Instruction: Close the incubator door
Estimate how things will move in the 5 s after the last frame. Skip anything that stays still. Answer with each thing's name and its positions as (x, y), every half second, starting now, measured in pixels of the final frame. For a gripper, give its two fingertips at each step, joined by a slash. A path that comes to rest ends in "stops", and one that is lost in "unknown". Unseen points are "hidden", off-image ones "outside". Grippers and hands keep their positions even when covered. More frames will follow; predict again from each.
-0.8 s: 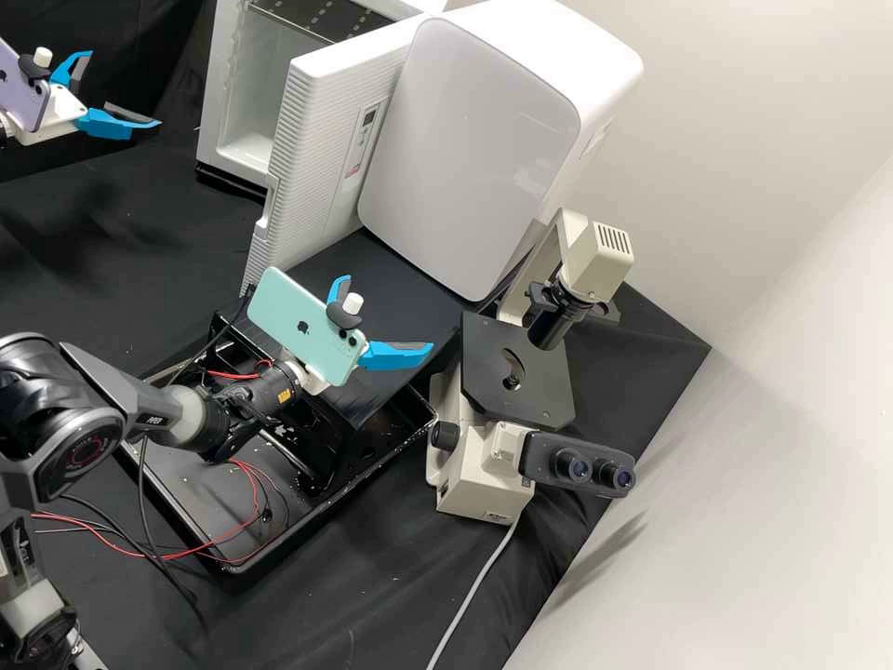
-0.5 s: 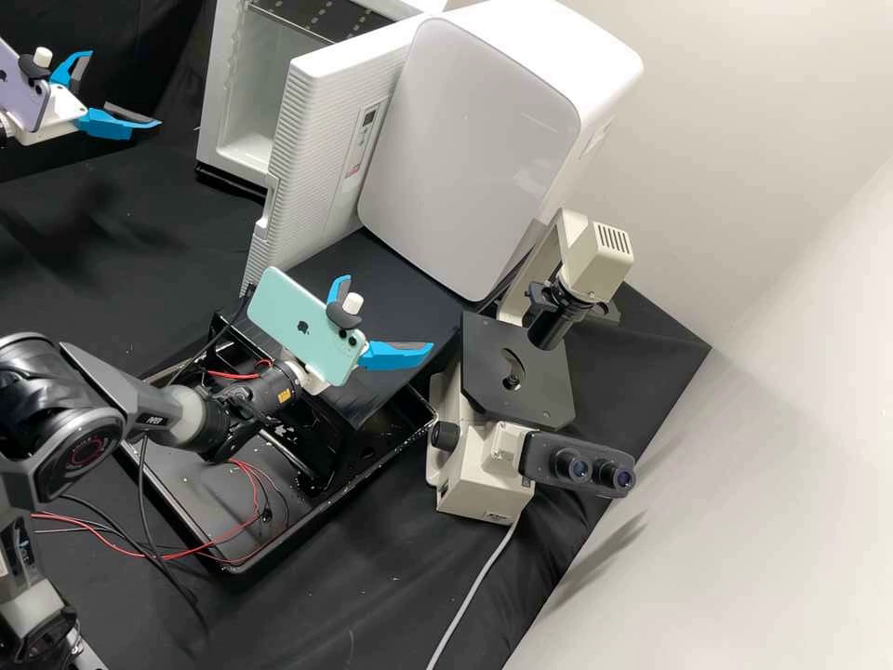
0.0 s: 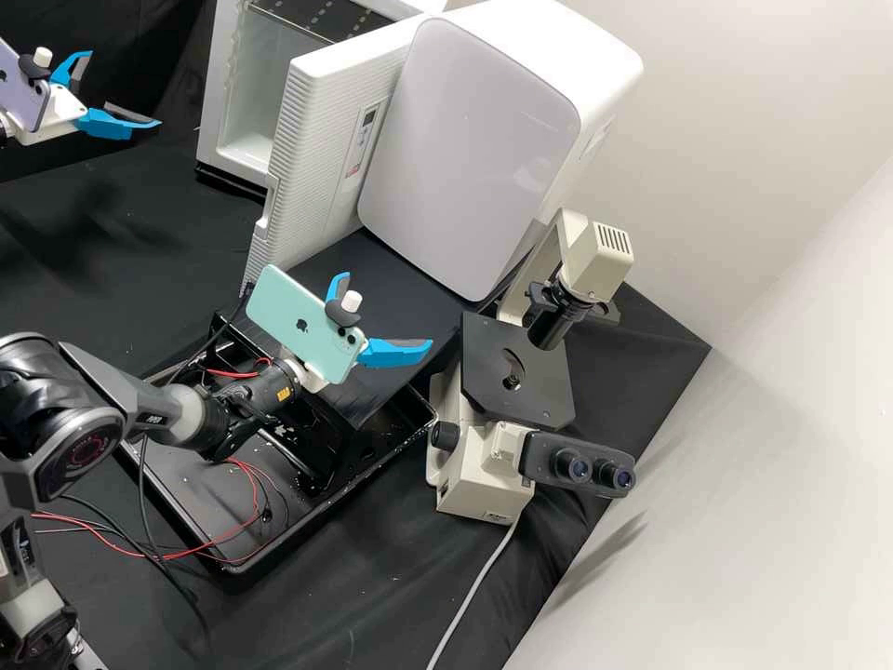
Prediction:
white ribbed incubator door: (329, 148) (329, 148) (329, 148) (329, 148) (329, 148) (318, 142) (299, 131) (293, 119) (289, 107) (294, 101) (296, 99)
right gripper: (350, 272)/(433, 341) (356, 272)/(428, 329) (369, 226)/(426, 267) (379, 178)/(421, 204) (378, 127)/(405, 143) (363, 83)/(379, 91) (338, 45)/(345, 46) (356, 44)/(363, 45) (370, 50)/(377, 52) (373, 57)/(380, 59) (378, 61)/(385, 62)

